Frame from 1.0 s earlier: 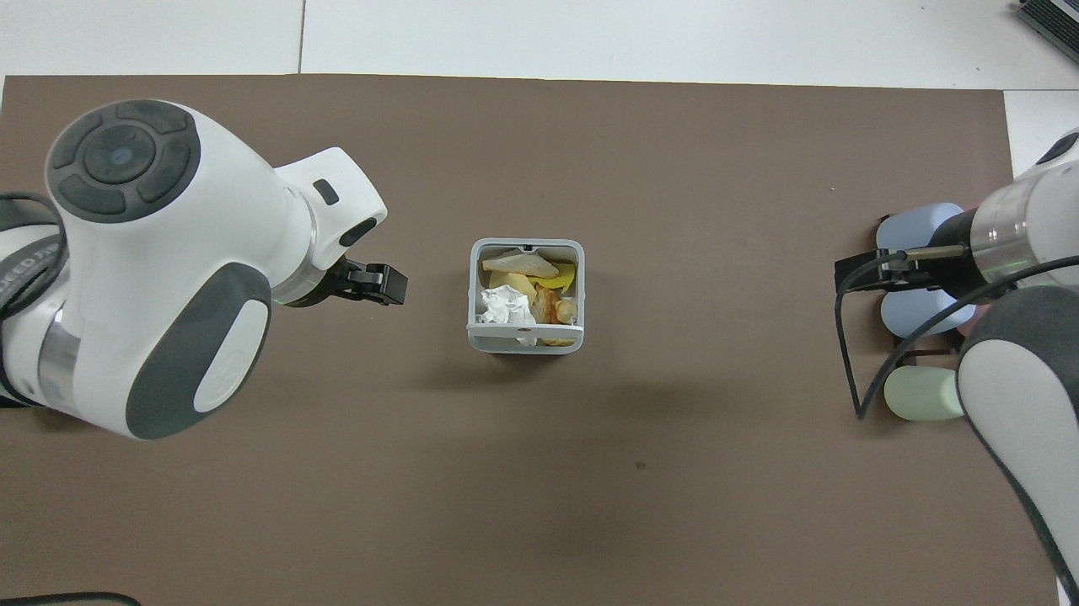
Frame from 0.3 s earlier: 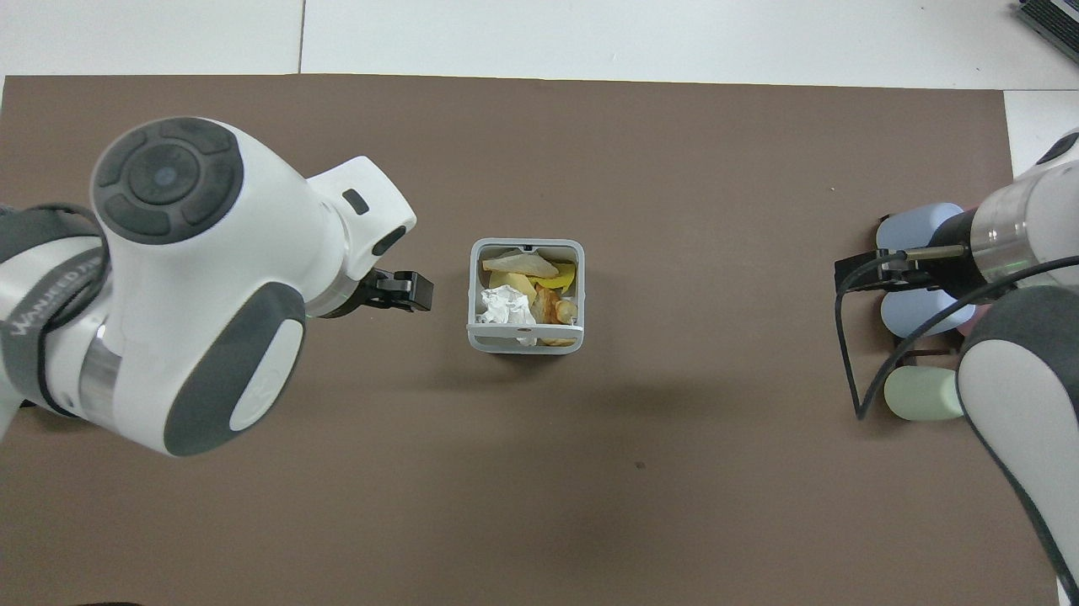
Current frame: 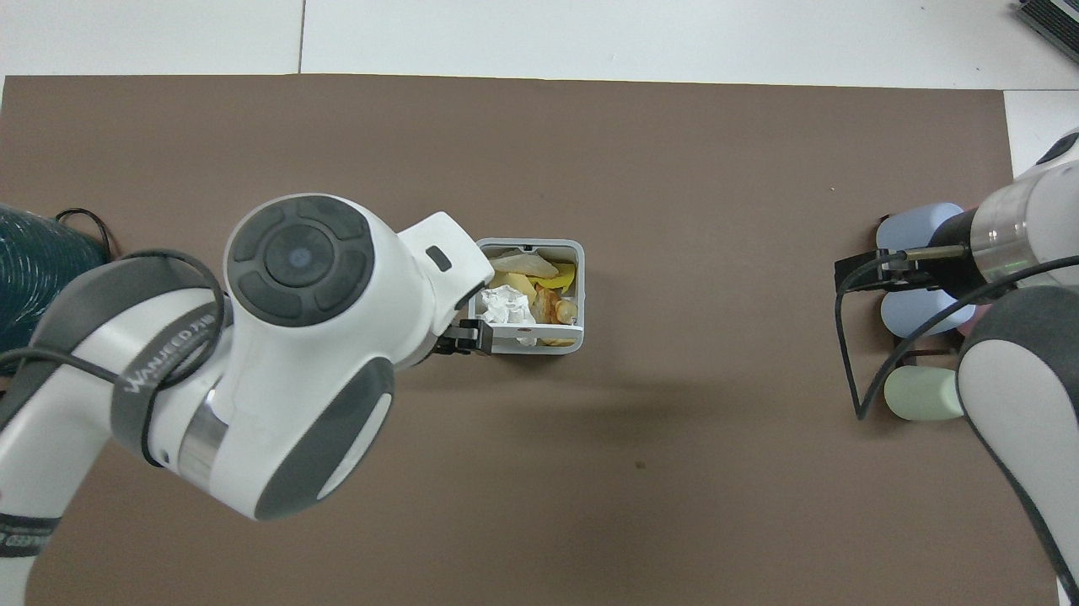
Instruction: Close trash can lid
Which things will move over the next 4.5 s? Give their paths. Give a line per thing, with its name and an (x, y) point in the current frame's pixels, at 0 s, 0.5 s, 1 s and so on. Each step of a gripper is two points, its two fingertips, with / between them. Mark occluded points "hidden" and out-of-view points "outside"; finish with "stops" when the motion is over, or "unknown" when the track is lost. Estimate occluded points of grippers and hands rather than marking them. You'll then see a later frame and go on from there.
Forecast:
white trash can lid: (526, 335) (526, 335) (526, 324) (526, 303) stops
left gripper: (491, 330)/(489, 348) (563, 385)/(561, 401) (542, 324)/(542, 336) (554, 293)/(554, 304) (575, 286)/(575, 298) (581, 280)/(581, 292) (564, 252)/(564, 263) (504, 208)/(504, 219) (387, 186)/(385, 202) (242, 191)/(244, 213)

